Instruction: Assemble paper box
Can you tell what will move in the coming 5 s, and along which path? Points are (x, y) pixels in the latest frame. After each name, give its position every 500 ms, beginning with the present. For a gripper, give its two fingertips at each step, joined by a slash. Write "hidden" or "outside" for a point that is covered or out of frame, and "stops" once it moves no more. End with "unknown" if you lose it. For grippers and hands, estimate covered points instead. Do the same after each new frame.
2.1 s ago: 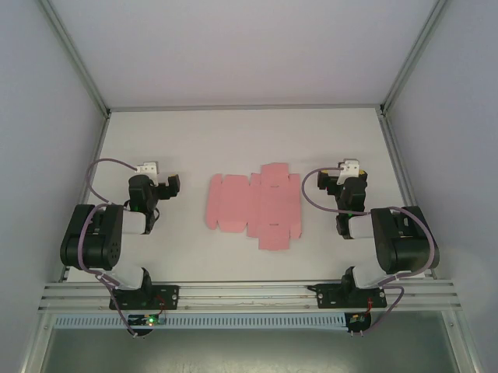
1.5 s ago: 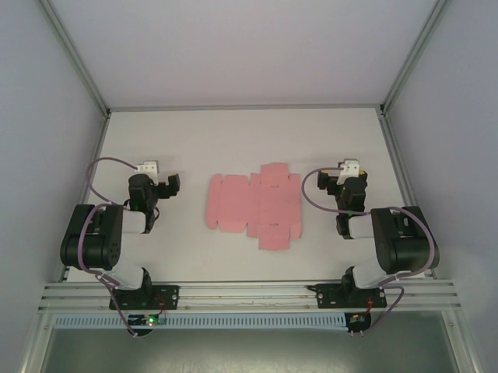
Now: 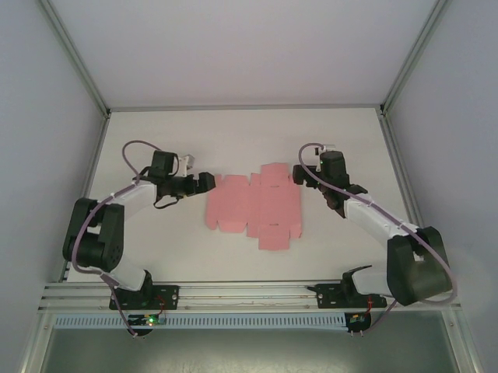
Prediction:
pink paper box blank: (257, 205) (260, 204) (264, 204) (266, 180) (266, 166) (259, 163) (251, 167) (249, 186) (258, 207) (257, 208) (255, 204)
robot's left gripper: (197, 187)/(216, 182) (218, 198)/(232, 195) (227, 194)/(227, 194) (228, 175)/(228, 175) (221, 170)/(221, 170) (214, 171)/(214, 171) (193, 178)/(212, 178) (154, 134)/(183, 130) (189, 151)/(215, 151) (215, 155)/(231, 163) (233, 165)/(239, 171)
robot's right gripper: (300, 167)/(326, 168) (294, 174)/(320, 176) (292, 177)/(317, 179) (296, 181)/(313, 182) (298, 177)/(309, 174) (303, 168)/(303, 168) (300, 160)/(300, 160) (280, 173)/(280, 172) (274, 172)/(274, 171) (271, 172)/(271, 172) (269, 171)/(268, 170)

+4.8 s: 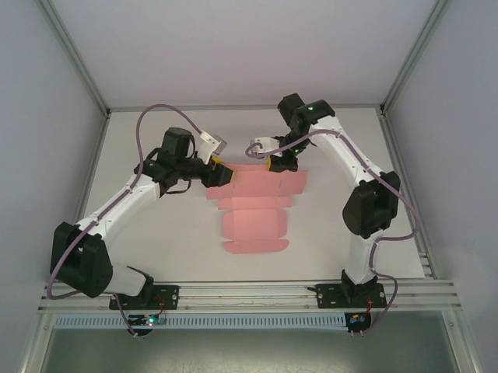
pink paper box blank: (256, 205) (254, 202) (251, 198) (249, 195) (252, 200) (253, 203) (251, 201) (251, 198) (245, 190) (241, 184) (239, 183)
robot's left gripper: (228, 165)/(236, 172) (234, 164)/(237, 167) (233, 154)/(233, 154) (227, 147)/(242, 156) (191, 164)/(211, 169) (213, 165)/(230, 170) (200, 155)/(221, 160) (219, 158)/(228, 162) (232, 157)/(233, 157) (238, 148)/(239, 148) (235, 157)/(246, 158)
robot's right gripper: (269, 169)/(269, 169) (268, 171)/(268, 170) (263, 162)/(263, 162) (264, 163)/(264, 163) (271, 171)/(271, 171) (269, 176)/(269, 175) (268, 170)/(268, 170) (268, 169)/(268, 168) (264, 161)/(264, 160) (256, 159)/(256, 159) (256, 157)/(256, 157)

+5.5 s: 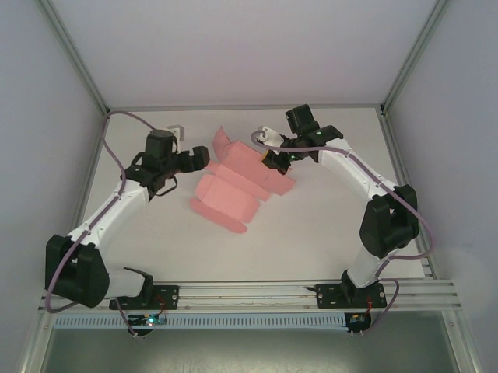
pink paper box blank: (238, 182) (238, 182) (239, 183) (243, 187) (242, 192) (242, 191) (244, 194) (245, 200) (245, 207) stops
robot's left gripper: (181, 154)/(206, 151) (197, 169)/(209, 167) (206, 168)/(211, 168) (222, 171)/(222, 172) (226, 177)/(226, 177) (229, 178)/(231, 179) (205, 157)/(234, 163) (157, 154)/(182, 145) (196, 156)/(212, 153) (208, 167)/(218, 169) (218, 175)/(226, 179)
robot's right gripper: (263, 160)/(263, 160) (263, 160)/(263, 159) (262, 162)/(262, 161) (265, 162)/(265, 162) (262, 167)/(262, 166) (261, 169)/(261, 169) (263, 168)/(263, 168) (262, 173)/(263, 173) stops

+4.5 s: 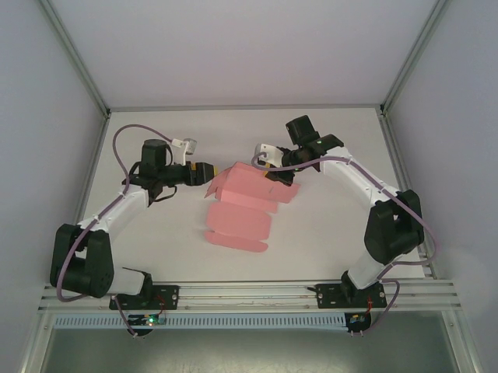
pink paper box blank: (245, 205) (247, 206) (251, 202) (253, 195) (254, 200) (256, 194) (257, 194) (258, 195) (257, 195) stops
robot's left gripper: (208, 167)/(218, 169) (218, 175)/(226, 179) (213, 181)/(221, 181) (214, 182)/(222, 181) (214, 183)/(220, 181) (214, 180)/(221, 179) (222, 182)/(227, 183) (229, 183)/(235, 185) (232, 179)/(239, 182) (236, 176)/(243, 178) (234, 169)/(238, 169)

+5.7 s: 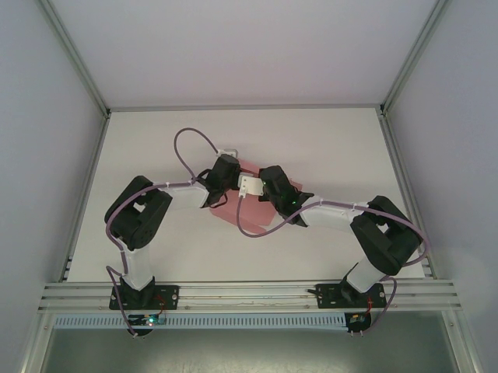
pink paper box blank: (251, 196) (248, 197) (245, 198) (241, 195) (237, 190) (236, 188) (237, 191) (239, 192) (243, 189) (249, 179) (250, 173)
robot's left gripper: (234, 171)/(237, 171) (230, 174)/(233, 174) (228, 177)/(230, 177) (215, 167)/(217, 167) (211, 166)/(212, 166) (212, 165)/(213, 165) (216, 167)/(218, 167) (220, 171)/(221, 172) (225, 167)/(227, 167) (229, 163)/(230, 163) (222, 156)/(223, 156)
robot's right gripper: (261, 173)/(261, 172) (260, 173)/(260, 173) (259, 174)/(259, 174) (254, 178)/(269, 152) (283, 144)/(311, 125) (271, 164)/(292, 145) (257, 164)/(277, 144) (264, 172)/(280, 147) (264, 170)/(281, 146) (261, 152)/(286, 137) (281, 158)/(310, 148)

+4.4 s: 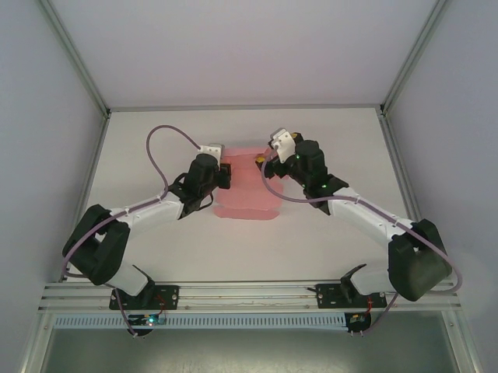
robot's right gripper: (260, 154)/(285, 137) (275, 155)/(304, 143) (293, 167)/(317, 169) (287, 168)/(309, 169) (272, 165)/(292, 164) (270, 161)/(277, 161) (267, 162)/(272, 162) (274, 161)/(284, 161) (320, 156)/(346, 155) (294, 165)/(313, 157) (274, 174)/(283, 166)

